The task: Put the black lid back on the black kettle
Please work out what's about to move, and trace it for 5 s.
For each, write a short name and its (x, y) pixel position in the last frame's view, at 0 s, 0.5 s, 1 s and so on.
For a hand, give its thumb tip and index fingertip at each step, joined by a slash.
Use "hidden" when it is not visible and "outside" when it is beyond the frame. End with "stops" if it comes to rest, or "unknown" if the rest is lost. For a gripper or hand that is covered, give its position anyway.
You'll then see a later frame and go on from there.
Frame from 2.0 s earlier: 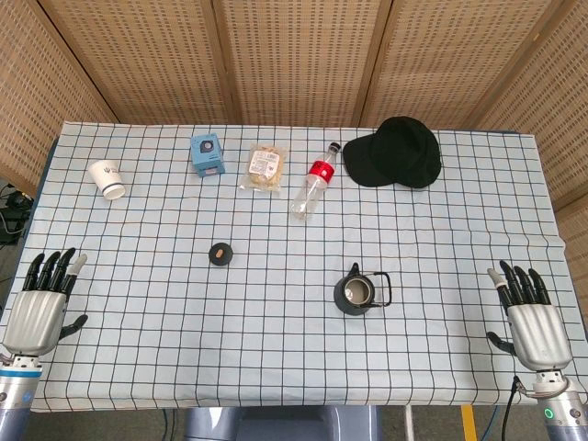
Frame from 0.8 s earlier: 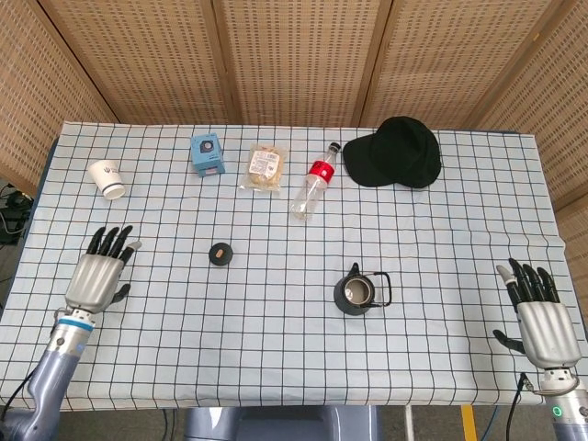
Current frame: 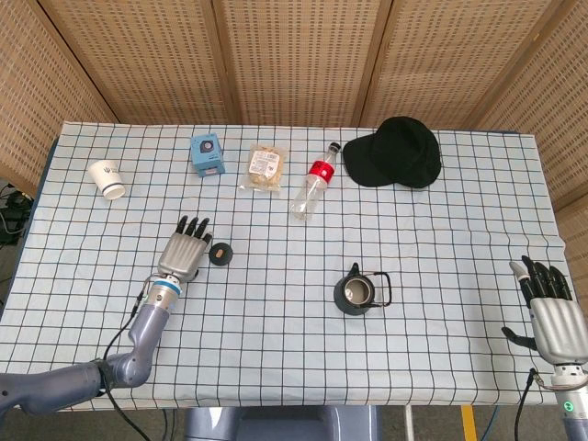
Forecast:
black round kettle lid: (220, 255) (224, 253) (235, 254) (251, 251) (282, 255) (290, 264) stops
left robot hand: (198, 272)/(210, 236) (219, 258)/(231, 235) (231, 259)/(244, 237) (247, 260)/(259, 234) (277, 262)/(292, 240) (275, 278)/(297, 229) (190, 277)/(207, 220) (106, 307)/(103, 246) (77, 312)/(66, 247) stops
right robot hand: (503, 329)/(512, 263) (506, 327)/(516, 262) (507, 327)/(518, 261) (510, 327)/(523, 260) (514, 326)/(530, 260) (514, 328)/(529, 261) (506, 330)/(516, 264) (482, 322)/(486, 257) (392, 312)/(374, 251) (329, 292)/(311, 250) (300, 286)/(289, 246)

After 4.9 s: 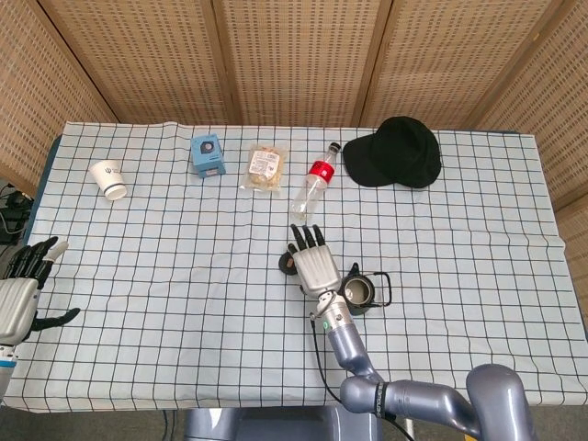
black round kettle lid: (290, 264) (290, 264) (290, 264) (289, 266) (288, 263) (305, 267) (335, 274) (350, 278) (356, 287) stops
left robot hand: (79, 310)/(67, 243) (77, 309)/(65, 243) (76, 309)/(64, 243) (79, 311)/(67, 244) (81, 311)/(69, 245) (84, 313)/(73, 246) (84, 316)/(73, 248) (86, 317)/(77, 249) stops
right robot hand: (301, 288)/(290, 246) (296, 279)/(286, 243) (293, 271)/(285, 241) (292, 270)/(284, 244) (292, 268)/(284, 242) (309, 273)/(301, 245) (339, 279)/(332, 251) (354, 284)/(346, 256) (362, 291)/(357, 264) stops

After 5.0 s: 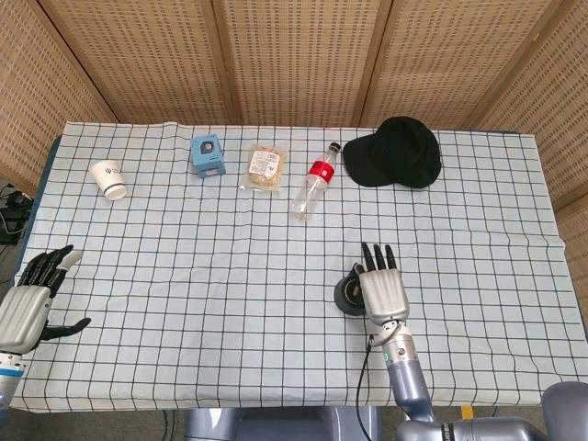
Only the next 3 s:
right robot hand: (363, 295)/(358, 266) (363, 298)/(356, 269) (365, 303)/(357, 276) (370, 311)/(363, 284) (375, 318)/(369, 286) (379, 317)/(371, 279) (382, 317)/(373, 275)

